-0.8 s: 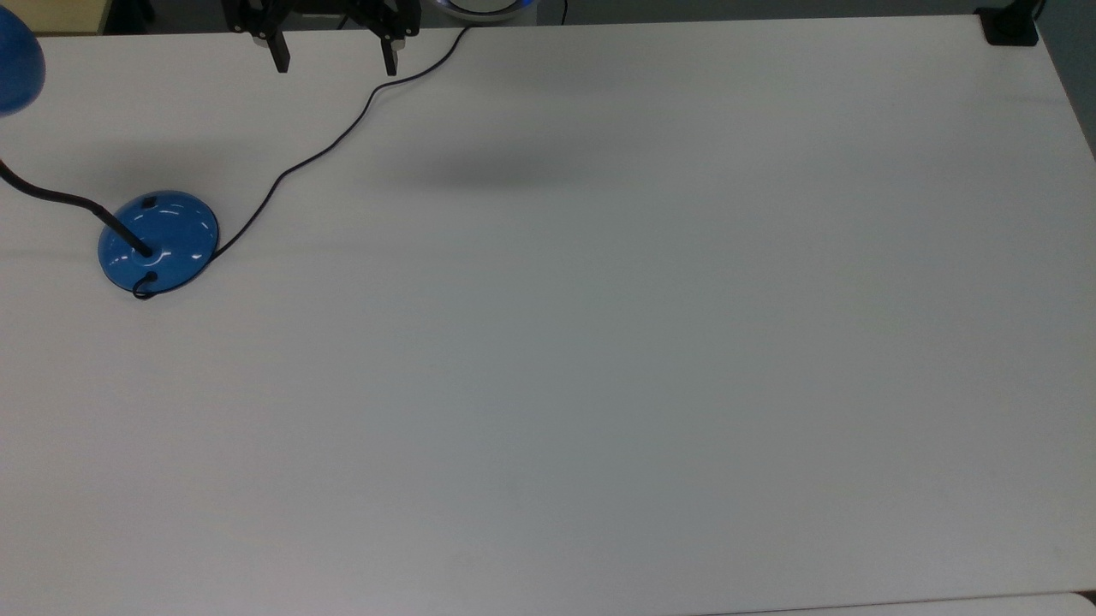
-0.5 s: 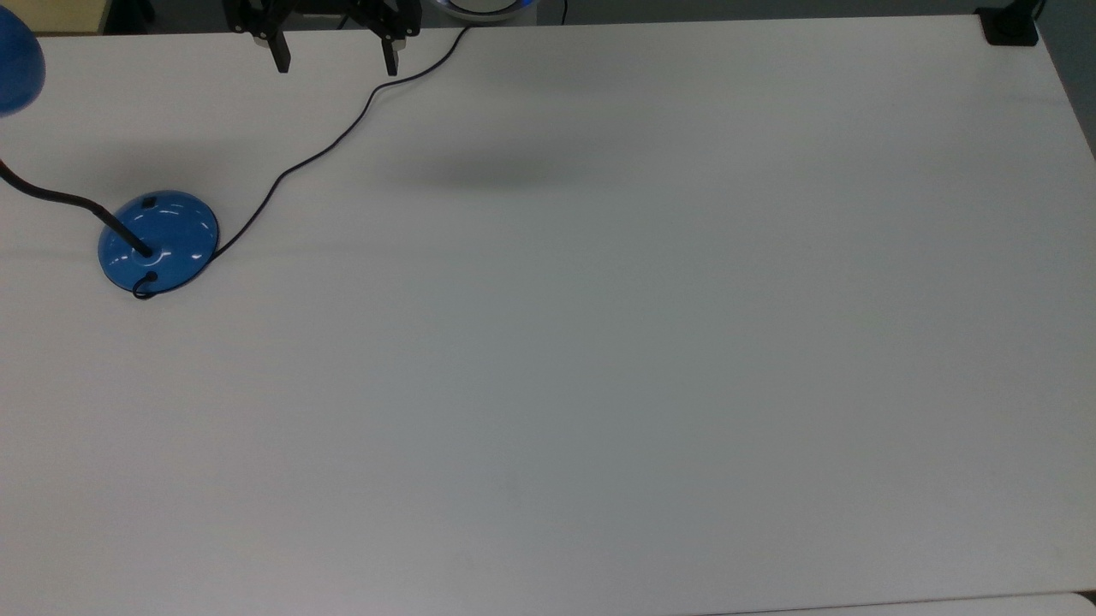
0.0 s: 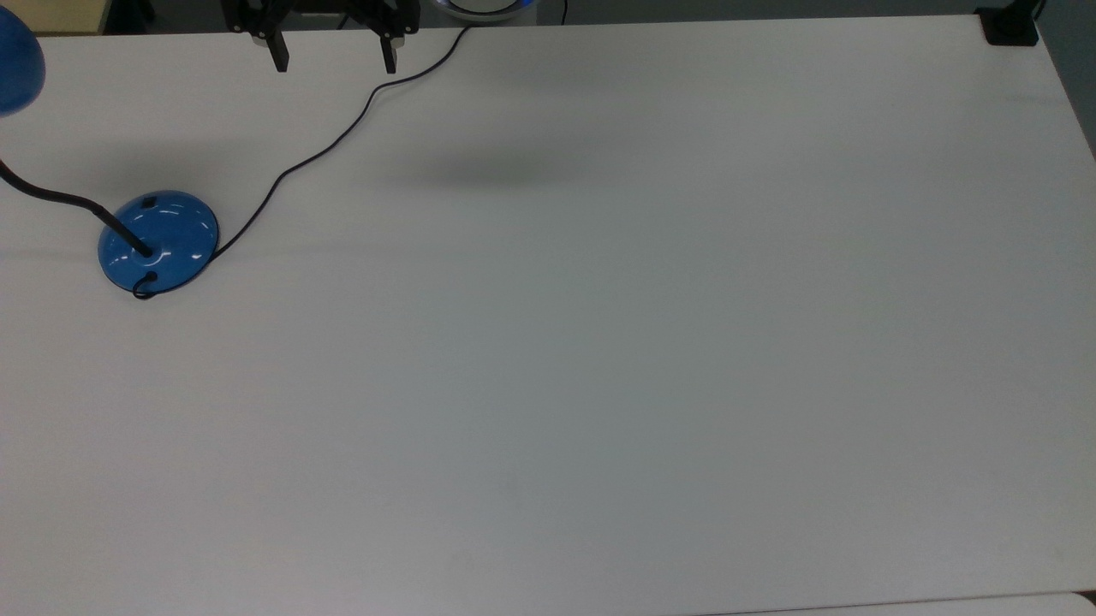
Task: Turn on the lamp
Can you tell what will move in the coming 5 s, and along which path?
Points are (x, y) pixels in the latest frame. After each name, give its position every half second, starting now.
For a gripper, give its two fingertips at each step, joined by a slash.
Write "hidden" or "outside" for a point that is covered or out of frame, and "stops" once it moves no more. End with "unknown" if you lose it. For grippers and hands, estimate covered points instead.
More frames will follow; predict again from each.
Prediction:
gripper: (290, 72)/(386, 75) (227, 13)/outside (154, 27)/(202, 16) (155, 106)/(156, 106) (134, 168)/(135, 168) (135, 189)/(136, 189) (137, 211)/(138, 211) (135, 211)/(136, 211) (165, 128)/(166, 128) (188, 18)/(189, 17) (329, 73)/(330, 73)

